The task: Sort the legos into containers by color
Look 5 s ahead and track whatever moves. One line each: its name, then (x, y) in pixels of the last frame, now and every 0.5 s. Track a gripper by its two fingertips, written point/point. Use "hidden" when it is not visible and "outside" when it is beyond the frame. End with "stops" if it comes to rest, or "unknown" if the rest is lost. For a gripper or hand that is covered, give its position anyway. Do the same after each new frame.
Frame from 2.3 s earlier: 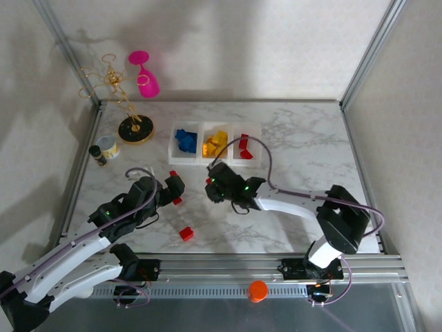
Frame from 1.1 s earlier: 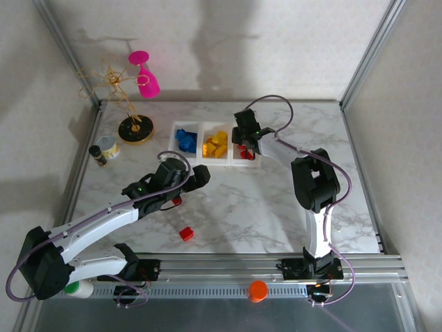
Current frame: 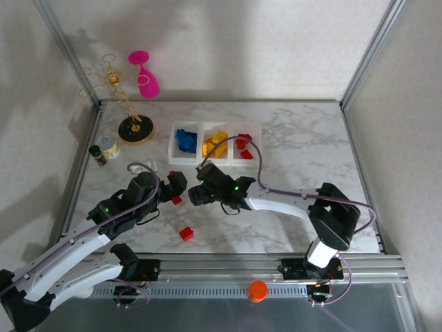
red lego brick: (176, 200) hidden hidden hidden (204, 171) hidden (250, 151) stops
robot's left gripper: (159, 186)/(181, 176) (144, 192)/(165, 179) (139, 193)/(160, 179) (140, 191)/(161, 178) (145, 188)/(166, 175) (168, 181)/(190, 172) (177, 176)/(198, 168) (178, 176)/(199, 168) (171, 175)/(193, 166) (151, 182)/(172, 171) (140, 187)/(161, 174)
robot's right gripper: (194, 194)/(212, 186) (172, 199)/(187, 191) (170, 202)/(181, 195) (173, 199)/(179, 195) (186, 192)/(192, 189) (234, 153)/(241, 153) (243, 141)/(250, 142) (241, 138)/(254, 139) (220, 151)/(237, 150) (185, 185)/(204, 178) (170, 180)/(185, 174)

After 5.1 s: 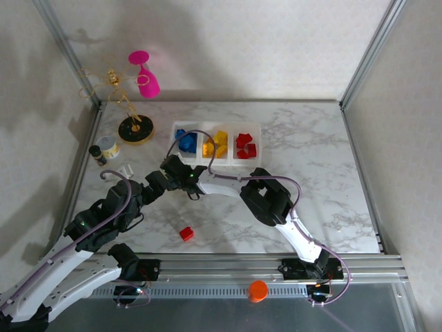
robot's left gripper: (139, 187)/(160, 174) (138, 188)/(159, 174) (140, 188)/(161, 174) (162, 182)/(184, 172) (173, 178)/(195, 169) (173, 176)/(194, 168) (159, 180)/(181, 170) (146, 193)/(166, 180) (141, 198)/(162, 185) (141, 198)/(162, 184) (152, 189)/(173, 177)
robot's right gripper: (169, 180)/(183, 174) (172, 178)/(178, 175) (184, 172)/(189, 170) (233, 145)/(238, 145) (245, 143)/(252, 144) (238, 138)/(250, 138) (209, 181)/(224, 176) (184, 227)/(200, 215) (180, 240)/(194, 228) (184, 233)/(192, 227) (210, 177)/(220, 175)

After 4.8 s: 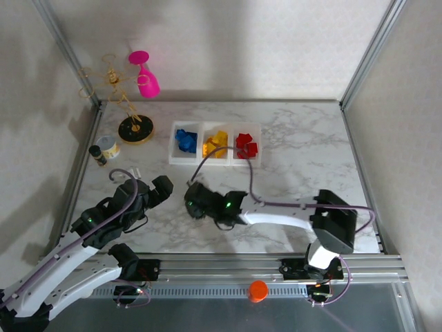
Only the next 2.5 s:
robot's left gripper: (146, 194)/(167, 180) (163, 183)/(183, 172) (169, 177)/(190, 166) (143, 162)/(165, 149) (102, 182)/(123, 166) (118, 167)/(141, 158)
robot's right gripper: (191, 204)/(201, 200) (237, 148)/(247, 148) (236, 131)/(251, 131) (277, 120)/(302, 128) (313, 164)/(335, 175) (299, 162)/(322, 167)

